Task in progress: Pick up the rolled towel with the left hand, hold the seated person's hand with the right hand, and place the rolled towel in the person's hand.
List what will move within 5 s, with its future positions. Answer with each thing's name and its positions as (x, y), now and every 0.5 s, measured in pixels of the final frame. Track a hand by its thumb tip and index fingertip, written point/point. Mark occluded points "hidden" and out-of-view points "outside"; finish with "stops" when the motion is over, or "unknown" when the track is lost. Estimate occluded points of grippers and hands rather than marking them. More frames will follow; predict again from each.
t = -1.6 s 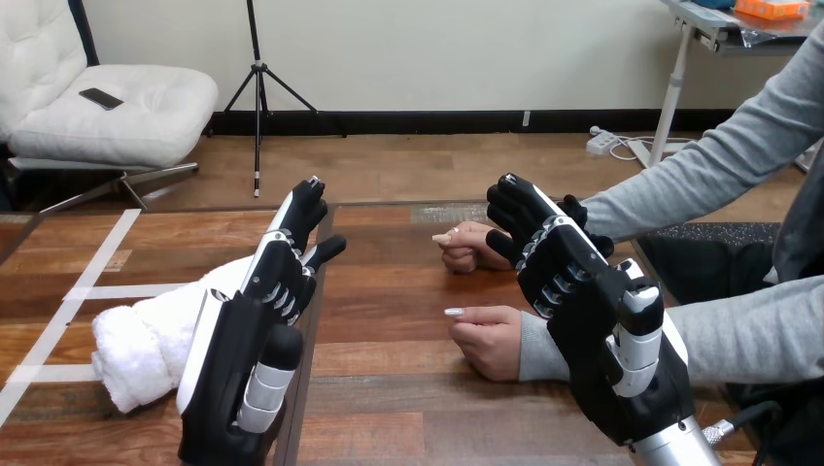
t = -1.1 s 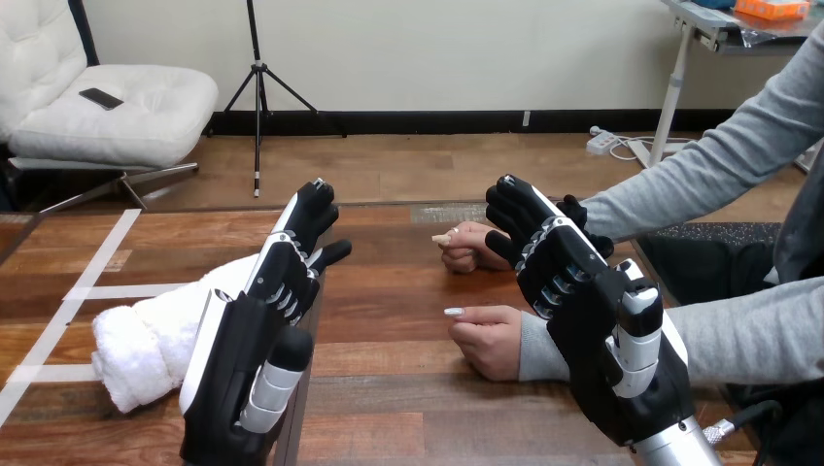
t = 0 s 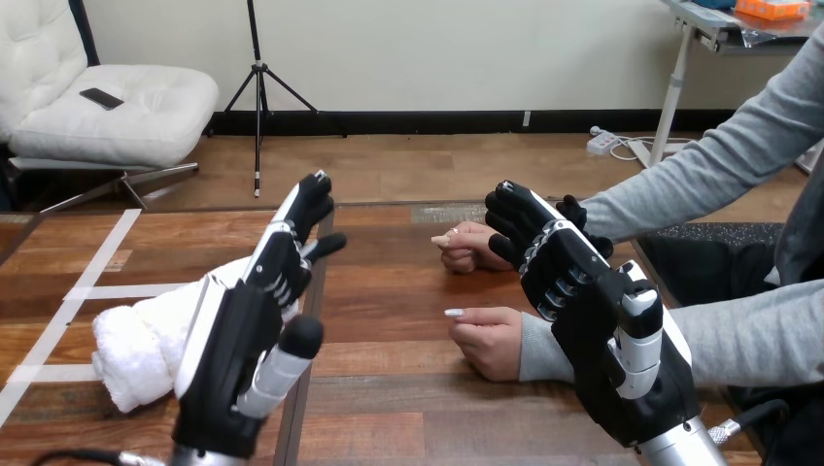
left robot hand: (308, 323)/(321, 174) (298, 300)/(276, 160) (287, 276)/(230, 146) (279, 254)/(192, 132) (274, 234)/(181, 113) (270, 215)/(170, 95) (279, 226)/(187, 114) (285, 237)/(201, 133) (281, 247)/(200, 152) (276, 260)/(193, 170) (272, 272)/(189, 187)

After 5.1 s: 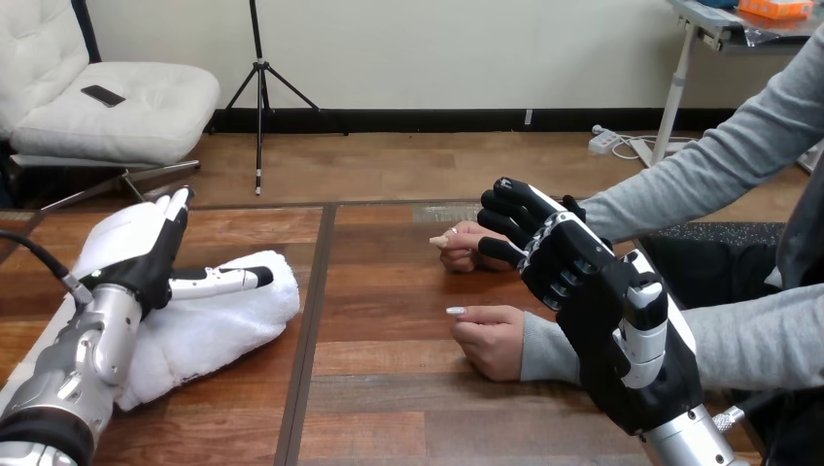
rolled white towel: (197, 330) (197, 330) (197, 330) (198, 330) (201, 330) (210, 327) (219, 324) (220, 324) (220, 323) (218, 320) (216, 317)
left robot hand: (272, 274)/(188, 191) (270, 282)/(187, 201) (269, 290)/(187, 212) (272, 296)/(193, 223) (281, 298)/(209, 235) (292, 298)/(227, 241) (300, 299)/(242, 246) (301, 310)/(243, 251) (301, 321)/(245, 256) (283, 323)/(238, 257) (265, 326)/(231, 257)
right robot hand: (648, 283)/(501, 182) (649, 282)/(504, 180) (650, 281)/(507, 179) (651, 281)/(509, 177) (651, 281)/(510, 177) stops

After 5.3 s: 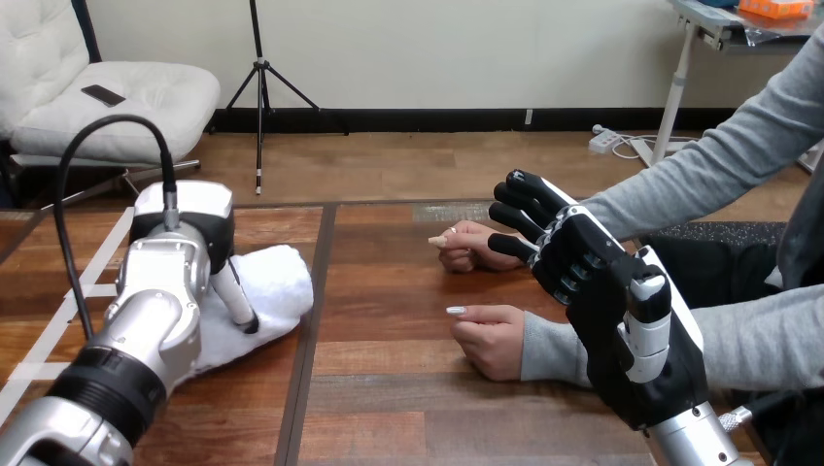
left robot hand: (254, 328)/(227, 257) (242, 326)/(236, 255) (252, 313)/(246, 255) (254, 324)/(246, 266) (256, 334)/(247, 276) (257, 338)/(247, 274) (256, 337)/(245, 260) (262, 336)/(248, 256) (279, 324)/(261, 240) (296, 303)/(279, 208) (296, 287)/(279, 180)
right robot hand: (649, 277)/(515, 174) (654, 275)/(520, 173) (654, 274)/(521, 171) (654, 274)/(521, 171) (654, 273)/(521, 171) (655, 272)/(522, 171) (657, 271)/(523, 169) (659, 270)/(525, 167) stops

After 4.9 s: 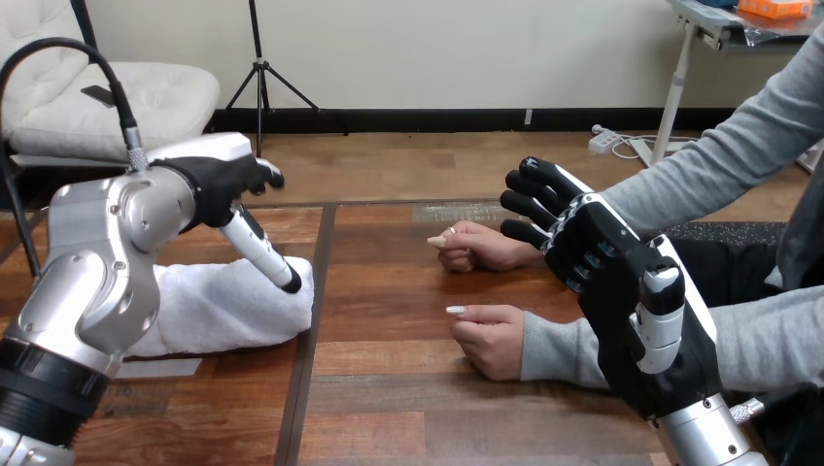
left robot hand: (296, 288)/(279, 184) (295, 283)/(277, 166) (294, 296)/(277, 179) (300, 293)/(278, 178) (309, 290)/(272, 190) (316, 304)/(271, 213) (312, 323)/(267, 232) (303, 335)/(265, 242) (294, 342)/(264, 246) (284, 349)/(263, 250) (270, 354)/(259, 257)

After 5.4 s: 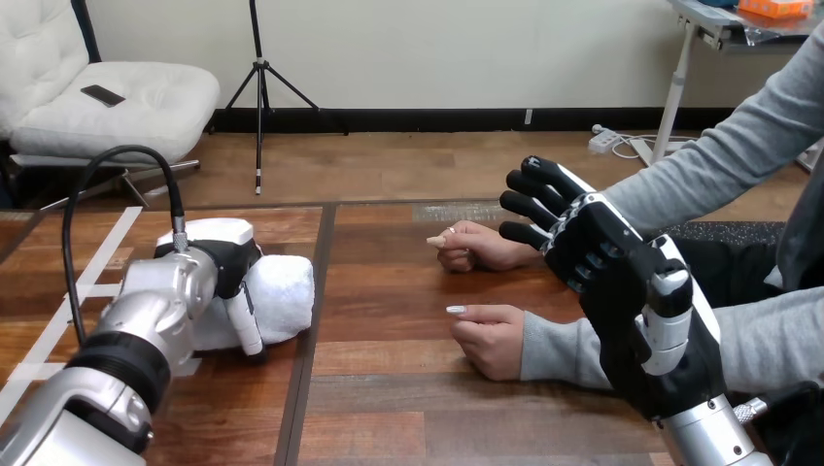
rolled white towel: (210, 305) (214, 313) (217, 318) (220, 319) (228, 318) (239, 315) (251, 309) (252, 312) (255, 319) (260, 329) (271, 322)
left robot hand: (257, 358)/(255, 263) (261, 350)/(256, 261) (265, 348)/(255, 261) (269, 348)/(258, 260) (277, 346)/(265, 255) (292, 332)/(270, 243) (307, 314)/(268, 229) (310, 310)/(256, 228) (312, 315)/(246, 234) (316, 320)/(238, 243) (327, 316)/(235, 236)
right robot hand: (671, 270)/(529, 161) (677, 270)/(533, 160) (677, 270)/(533, 160) (676, 270)/(531, 160) (675, 270)/(530, 159) (674, 270)/(529, 158) (655, 280)/(525, 165) (612, 305)/(507, 200) (574, 323)/(499, 229) (543, 334)/(502, 245) (527, 321)/(510, 230)

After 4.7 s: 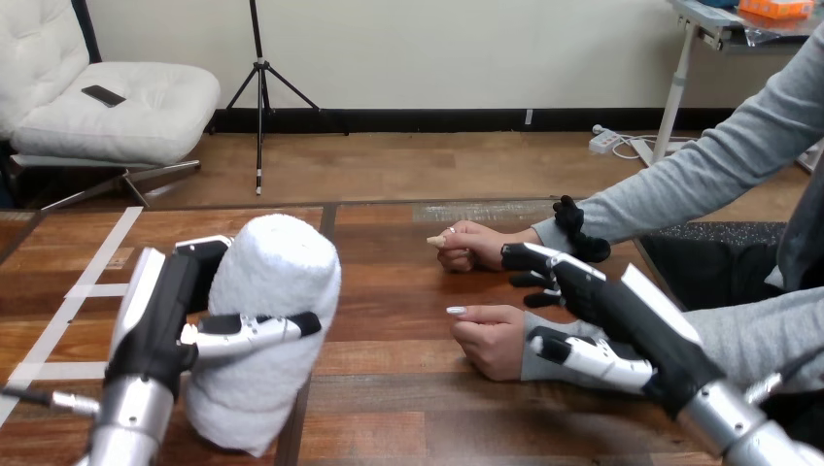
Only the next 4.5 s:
rolled white towel: (263, 332) (274, 318) (273, 315) (271, 324) (263, 322) (259, 319) (259, 319) (259, 319) (254, 319) (249, 318)
left robot hand: (318, 322)/(236, 246) (329, 313)/(232, 232) (328, 310)/(220, 233) (327, 319)/(217, 243) (321, 316)/(209, 240) (317, 314)/(205, 238) (317, 314)/(205, 238) (317, 314)/(205, 238) (312, 314)/(199, 238) (307, 313)/(193, 237)
right robot hand: (530, 339)/(503, 251) (525, 317)/(514, 226) (526, 324)/(521, 243) (529, 332)/(528, 258) (524, 347)/(525, 274) (522, 359)/(524, 282) (524, 370)/(522, 285) (527, 380)/(521, 288) (530, 382)/(521, 291) (532, 384)/(520, 294)

